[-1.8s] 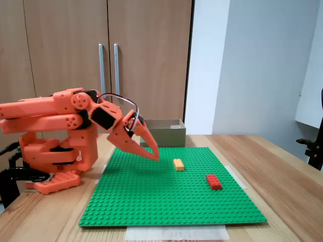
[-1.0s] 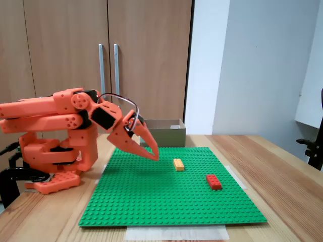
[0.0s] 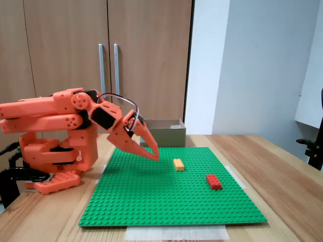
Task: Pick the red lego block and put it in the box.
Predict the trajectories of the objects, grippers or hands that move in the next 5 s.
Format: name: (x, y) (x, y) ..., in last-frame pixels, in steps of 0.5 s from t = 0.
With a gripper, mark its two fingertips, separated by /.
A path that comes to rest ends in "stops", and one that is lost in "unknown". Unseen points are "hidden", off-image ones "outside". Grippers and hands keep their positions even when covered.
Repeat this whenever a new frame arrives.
gripper: (155, 168)/(155, 168) (155, 168)/(155, 168) (155, 168)/(155, 168) (155, 168)/(155, 168) (155, 168)/(155, 168) (155, 168)/(155, 168) (155, 168)/(155, 168) (155, 167)/(155, 167) (151, 164)/(151, 164) (167, 151)/(167, 151) (181, 153)/(189, 151)

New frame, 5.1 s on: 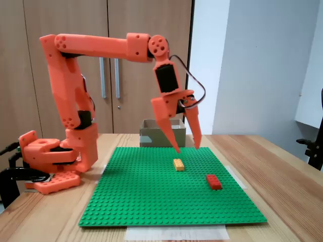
red lego block: (213, 182) (213, 182) (213, 182) (213, 182) (213, 182) (213, 182) (212, 182) (211, 183) (213, 170) (212, 143) (189, 99)
gripper: (181, 155)/(195, 151) (188, 163)/(211, 159) (199, 170)/(223, 166) (200, 182)/(223, 180) (202, 184)/(224, 182) (203, 184)/(220, 183) (205, 185)/(215, 184) (207, 185)/(213, 185) (210, 174)/(217, 173) (209, 144)/(215, 142) (190, 100)/(196, 96)

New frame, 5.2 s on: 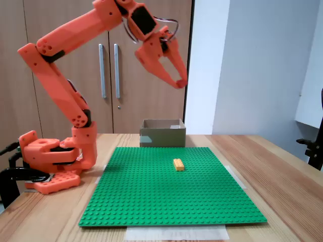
red lego block: (181, 84) (160, 80) (155, 85) (163, 90) (164, 106) (164, 117) (163, 126) hidden hidden hidden hidden
gripper: (180, 88)/(185, 84) (154, 83)/(158, 79) (153, 89)/(156, 86) (162, 96)/(165, 94) (164, 110)/(166, 108) (161, 123)/(163, 121) (160, 131)/(162, 129) (161, 134)/(163, 133) (161, 135)/(164, 133) (161, 135)/(165, 132) (164, 120)/(166, 118)

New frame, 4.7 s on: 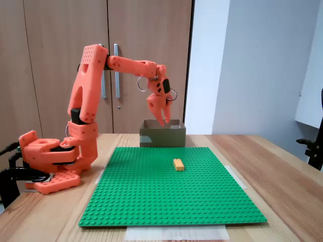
gripper: (163, 128)/(167, 125) (166, 112)/(167, 110) (170, 98)/(170, 98) (187, 92)/(187, 92) (195, 85)/(195, 85) (185, 92)/(185, 92) (175, 116)/(175, 116) (166, 142)/(166, 142) (159, 158)/(159, 158) (155, 166)/(155, 166) (155, 166)/(155, 166)

